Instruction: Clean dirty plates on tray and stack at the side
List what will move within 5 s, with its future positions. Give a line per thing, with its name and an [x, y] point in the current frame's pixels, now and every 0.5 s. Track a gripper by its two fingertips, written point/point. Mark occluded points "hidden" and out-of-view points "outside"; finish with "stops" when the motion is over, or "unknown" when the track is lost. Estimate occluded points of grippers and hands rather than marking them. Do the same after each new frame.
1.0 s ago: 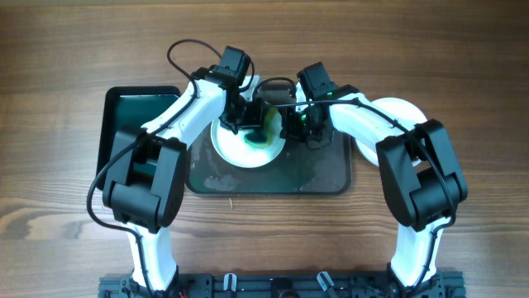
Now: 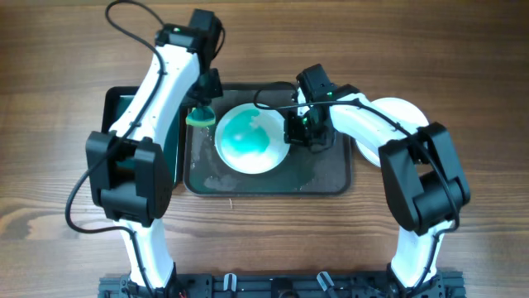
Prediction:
white plate: [252, 138] [279, 124] [297, 104] [298, 105] [315, 113] [377, 109] [395, 131] stops
green and yellow sponge: [200, 116] [211, 113] [212, 113] [213, 113] [213, 113] [213, 113] [207, 113] [175, 124] [149, 146] [147, 148] [146, 143]
robot's left gripper: [199, 104]/[199, 104] [210, 101]/[210, 101] [212, 101]/[212, 101] [212, 101]/[212, 101] [212, 101]/[212, 101] [213, 100]/[213, 100] [213, 100]/[213, 100] [164, 112]/[165, 112] [142, 143]/[149, 142] [110, 109]/[153, 99] [113, 97]/[157, 85]
robot's right gripper: [289, 141]/[289, 141] [318, 117]/[319, 117] [331, 97]/[332, 97] [324, 99]/[324, 99] [334, 113]/[334, 113] [437, 127]/[437, 127] [418, 144]/[432, 154] [395, 114]/[425, 127] [380, 116]/[411, 125] [379, 117]/[417, 124] [402, 121]/[449, 127]

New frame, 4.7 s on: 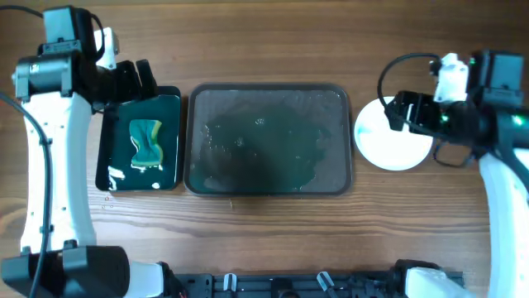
robot's left gripper: [109, 97]/[154, 85] [113, 97]/[157, 85] [113, 97]/[157, 85] [114, 97]/[158, 85] [114, 97]/[158, 85] [114, 97]/[158, 85] [110, 64]/[165, 63] [137, 143]/[184, 149] [143, 157]/[187, 160] stops
robot's right gripper: [388, 109]/[431, 115] [410, 126]/[453, 139] [416, 98]/[459, 110] [364, 147]/[408, 134] [359, 161]/[401, 149] stops

